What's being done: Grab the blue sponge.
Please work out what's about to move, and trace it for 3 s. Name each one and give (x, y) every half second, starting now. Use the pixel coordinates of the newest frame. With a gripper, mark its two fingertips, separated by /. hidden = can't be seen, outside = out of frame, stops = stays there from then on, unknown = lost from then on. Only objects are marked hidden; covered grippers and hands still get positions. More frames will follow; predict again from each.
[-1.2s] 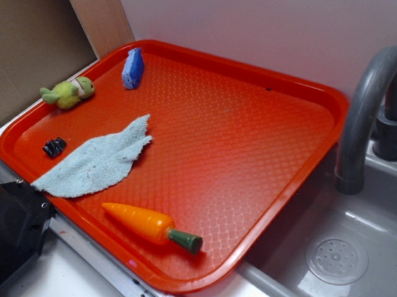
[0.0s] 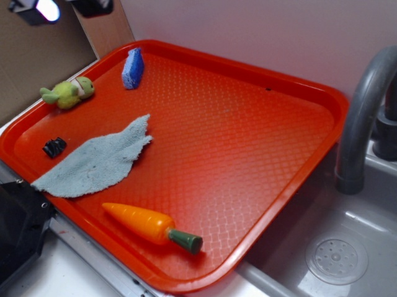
blue sponge: (133, 69) (133, 69) (133, 69) (130, 65) (119, 44) (108, 23) (101, 11)
robot's right gripper: (60, 13)/(103, 4) (100, 31)/(140, 22) (113, 45)/(152, 39) (124, 61)/(159, 60) (127, 65)/(148, 66) (119, 25)/(139, 28) outside

